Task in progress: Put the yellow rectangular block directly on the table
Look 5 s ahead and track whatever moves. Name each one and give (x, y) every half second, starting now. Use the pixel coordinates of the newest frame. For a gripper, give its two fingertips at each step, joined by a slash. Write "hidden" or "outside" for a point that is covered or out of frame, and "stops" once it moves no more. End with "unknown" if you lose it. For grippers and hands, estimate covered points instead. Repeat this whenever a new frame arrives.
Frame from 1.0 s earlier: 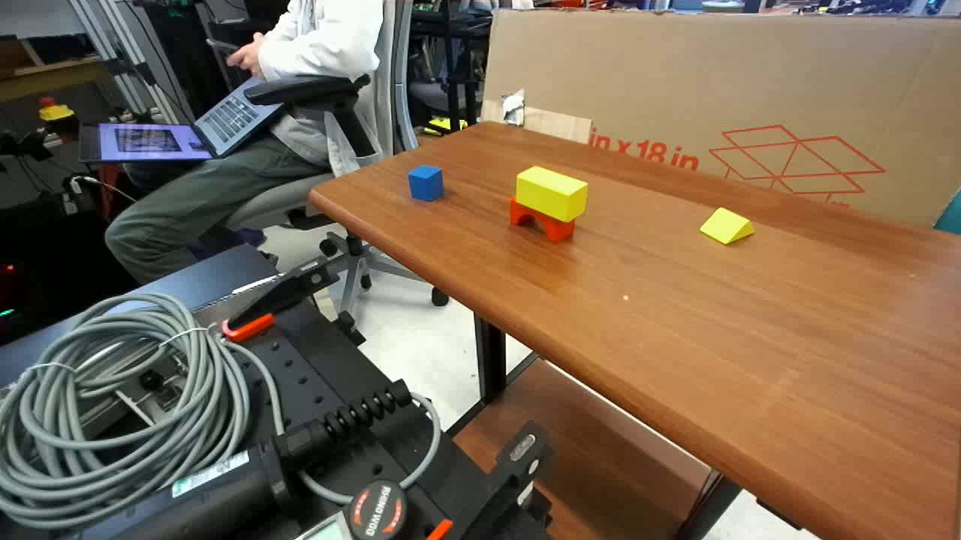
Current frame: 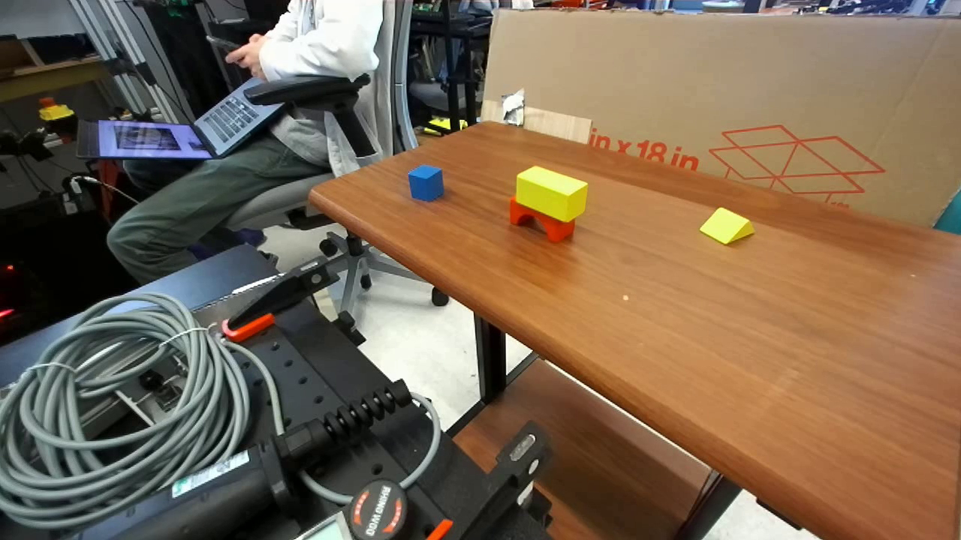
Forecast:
gripper: outside outside outside (537, 15)/(469, 5) (588, 69)/(514, 52) (615, 126)/(539, 97) (602, 172)/(523, 137) (590, 175)/(510, 144) (589, 174)/(510, 148) (594, 171)/(512, 147) (587, 194)/(508, 171)

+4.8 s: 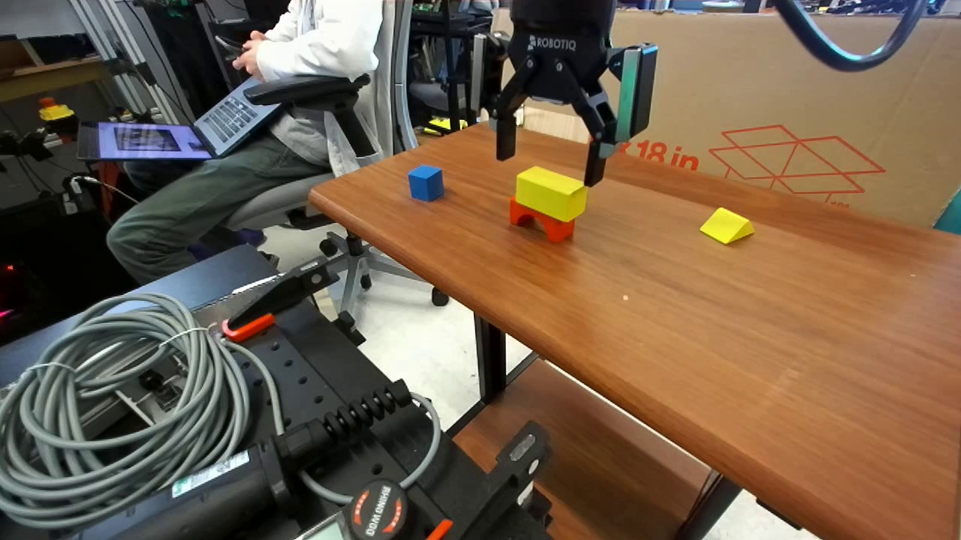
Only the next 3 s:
yellow rectangular block: (551, 193) (550, 193) (558, 173) (557, 136) (525, 115) (508, 135) (512, 149)
gripper: (587, 184)/(507, 161) (588, 207)/(510, 184) (580, 203)/(525, 186) (588, 142)/(536, 130) (538, 122)/(496, 112) (521, 148)/(485, 138) (530, 157)/(492, 147)

